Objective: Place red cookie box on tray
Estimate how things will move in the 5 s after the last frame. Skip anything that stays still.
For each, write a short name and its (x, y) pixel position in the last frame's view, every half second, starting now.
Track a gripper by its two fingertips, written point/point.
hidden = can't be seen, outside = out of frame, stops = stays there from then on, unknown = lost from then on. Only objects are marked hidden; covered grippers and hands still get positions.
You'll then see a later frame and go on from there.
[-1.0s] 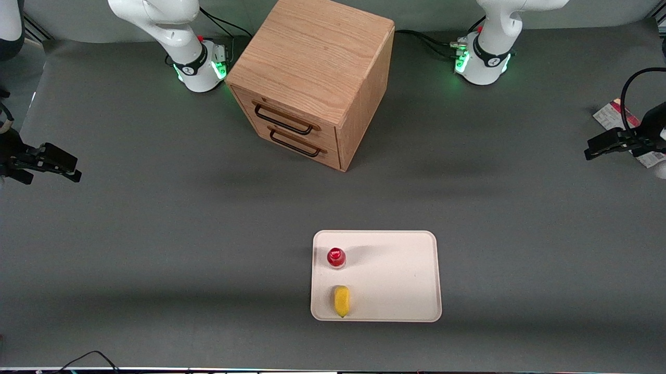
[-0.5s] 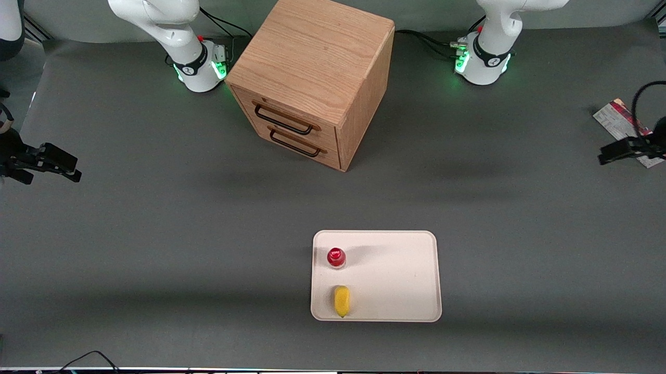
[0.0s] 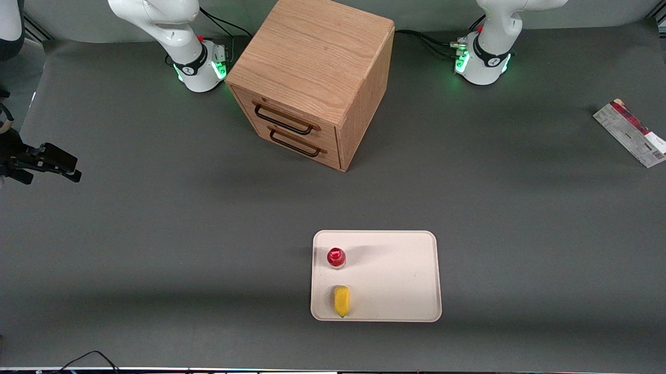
red cookie box: (632, 134) (632, 134) (632, 134) (632, 134) (632, 135) (634, 141) (629, 183) (585, 219) (491, 238) (427, 257) (415, 258)
gripper: outside outside (657, 135)/outside (635, 140)/(658, 126) (630, 143)/(643, 136) (636, 148)/(638, 147) (632, 191)/(633, 190) (579, 229)/(581, 228) (474, 246)/(476, 246) (423, 264)/(425, 263) (407, 263)/(409, 262)

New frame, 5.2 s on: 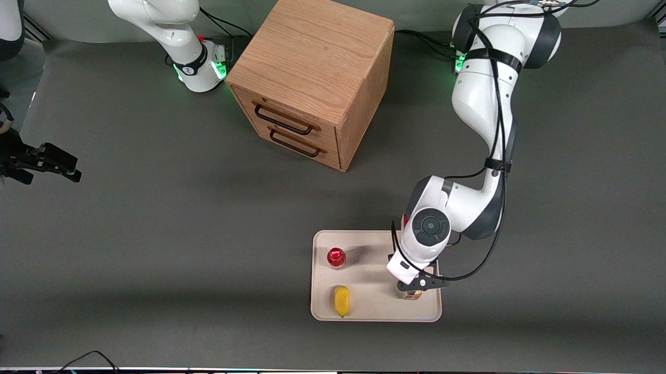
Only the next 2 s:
red cookie box: (411, 259) (416, 267) (417, 271) stops
gripper: (407, 264)/(409, 264) (410, 272)/(412, 271) (411, 279)/(420, 278) (405, 275)/(435, 271) (467, 258)/(504, 253)

